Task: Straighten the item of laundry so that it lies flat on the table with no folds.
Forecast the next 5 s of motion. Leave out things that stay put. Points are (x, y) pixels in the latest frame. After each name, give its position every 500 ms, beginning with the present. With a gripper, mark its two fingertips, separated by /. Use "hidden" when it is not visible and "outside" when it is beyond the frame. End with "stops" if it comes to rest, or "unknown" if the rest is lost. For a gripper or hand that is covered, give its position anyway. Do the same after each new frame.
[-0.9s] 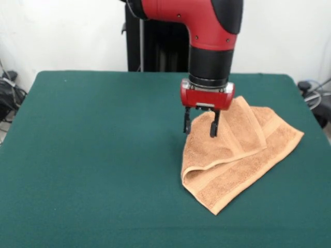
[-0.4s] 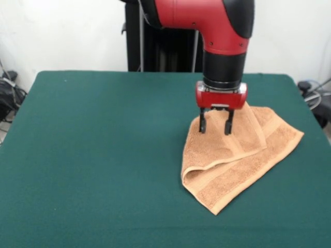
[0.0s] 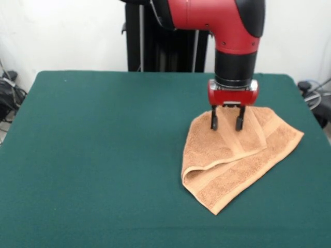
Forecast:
gripper: (237, 130)/(219, 129) (243, 127)/(225, 127) (247, 128)/(229, 128) (250, 130)/(232, 131) (257, 134)/(239, 134) (260, 136)/(255, 136) (254, 140)/(254, 140) (267, 142)/(249, 143) (267, 142)/(249, 143) (268, 148)/(250, 148) (259, 150)/(248, 150)

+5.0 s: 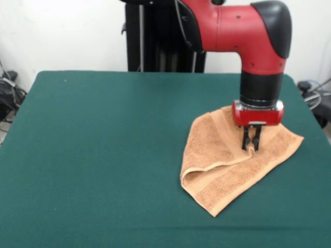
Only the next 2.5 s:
orange towel: (236, 156) (236, 156) (235, 154) (227, 148) (214, 146) (206, 144)
gripper: (264, 150)/(248, 150) (252, 150)/(252, 150) (251, 149)/(251, 149) (200, 139)/(200, 139) (135, 129)/(134, 129) (144, 131)/(143, 131)

